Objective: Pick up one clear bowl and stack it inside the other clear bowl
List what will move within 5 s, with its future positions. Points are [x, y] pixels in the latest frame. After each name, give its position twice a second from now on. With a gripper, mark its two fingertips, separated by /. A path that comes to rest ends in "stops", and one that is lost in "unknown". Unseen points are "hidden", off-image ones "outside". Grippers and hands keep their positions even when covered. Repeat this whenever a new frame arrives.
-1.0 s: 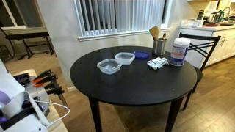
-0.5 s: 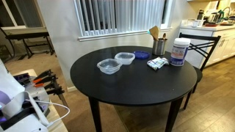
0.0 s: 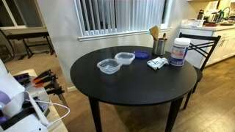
clear plastic bowl: [109, 66] [109, 66] [109, 66] [109, 66] [109, 66] [109, 66] [109, 66] [110, 67] [110, 67] [111, 67] [116, 65]
gripper: outside [110, 18]/[102, 18] [113, 36]/[105, 35] [116, 45]/[109, 44] [117, 45]/[110, 43] [116, 49]/[109, 48] [109, 60]/[105, 58] [107, 58]/[102, 58] [109, 61]/[104, 62] [112, 63]/[107, 64] [112, 63]/[109, 64]

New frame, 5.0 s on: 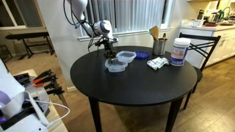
clear plastic bowl: [116, 65] [117, 61] [111, 60] [109, 56] [116, 47] [127, 38] [130, 37] [126, 45] [126, 48] [126, 52] [126, 54]
gripper: [112, 63]/[109, 64] [109, 63]/[108, 63] [104, 62]/[103, 62] [98, 58]/[97, 58] [107, 50]/[106, 50] [118, 42]/[117, 42] [121, 41]/[120, 41] [119, 48]/[118, 48] [118, 50]/[117, 50] [119, 50]/[116, 51] [118, 49]/[111, 50]

